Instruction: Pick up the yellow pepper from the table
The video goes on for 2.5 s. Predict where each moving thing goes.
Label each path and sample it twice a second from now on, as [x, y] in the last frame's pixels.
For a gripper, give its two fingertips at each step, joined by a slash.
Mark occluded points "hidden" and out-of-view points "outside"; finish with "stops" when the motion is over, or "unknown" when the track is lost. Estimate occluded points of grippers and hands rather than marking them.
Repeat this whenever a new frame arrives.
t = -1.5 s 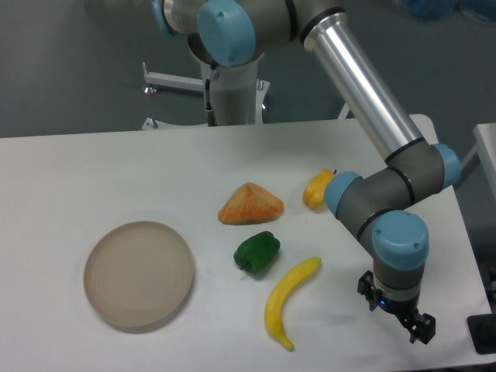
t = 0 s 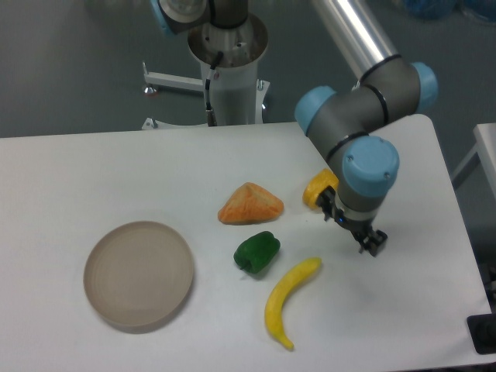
robot gripper: [326, 219]/[362, 251] [319, 206]/[353, 236] [312, 194]/[343, 221] [305, 181]/[334, 206] [310, 180]/[336, 203] [315, 179]/[337, 199]

